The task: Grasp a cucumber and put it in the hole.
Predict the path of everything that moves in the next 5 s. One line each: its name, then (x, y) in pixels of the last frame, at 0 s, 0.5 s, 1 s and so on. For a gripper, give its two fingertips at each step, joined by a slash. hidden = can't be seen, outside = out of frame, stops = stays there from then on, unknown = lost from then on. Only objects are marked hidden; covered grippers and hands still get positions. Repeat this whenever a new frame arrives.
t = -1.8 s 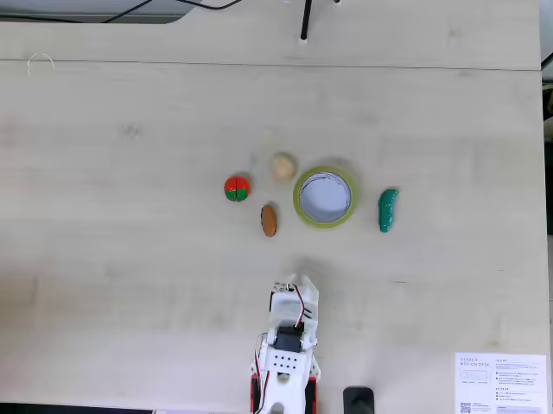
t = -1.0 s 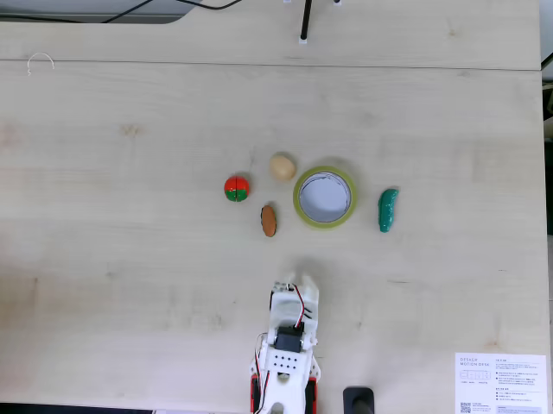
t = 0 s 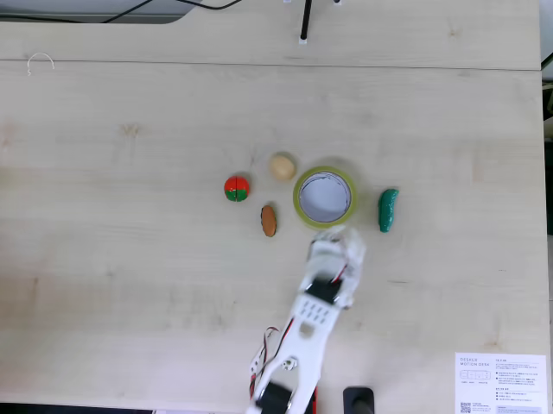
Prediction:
gripper: (352, 229)/(351, 229) (380, 209)/(376, 208) (385, 215)/(379, 212) (401, 206)/(365, 185) (410, 206)/(376, 184) (420, 212)/(386, 189) (413, 219)/(385, 199) (410, 216)/(389, 202) (395, 218)/(382, 210) (391, 219)/(384, 215) (395, 214)/(388, 210)

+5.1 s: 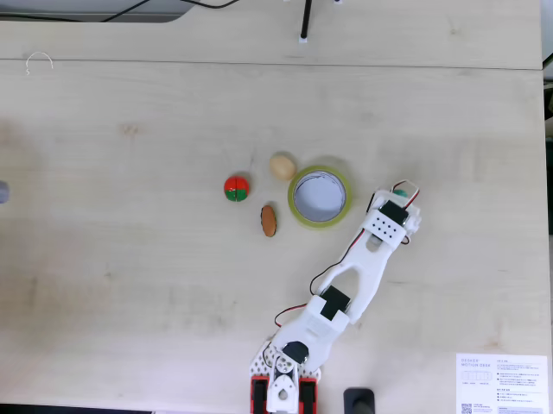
green toy cucumber: (392, 210) (397, 204) (356, 194) (332, 190) (319, 189) (314, 188) (317, 194) (320, 198) stops
gripper: (396, 213)/(390, 209) (402, 207)/(395, 203) (375, 196)/(367, 193) (321, 186)/(313, 186) (319, 186)/(312, 185) (319, 187)/(312, 187) (320, 181)/(286, 178) (321, 178)/(266, 174) (336, 190)/(301, 184) (333, 224)/(309, 219) (323, 254)/(306, 250)

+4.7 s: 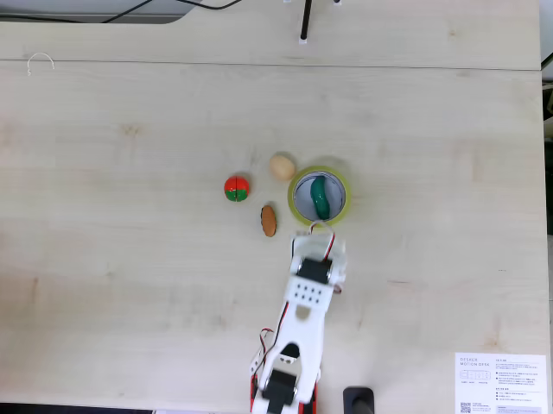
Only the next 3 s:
gripper: (328, 238)/(308, 234) (321, 263)/(305, 259) (317, 277)/(310, 276) (316, 279)/(308, 277) (314, 287)/(311, 286) stops

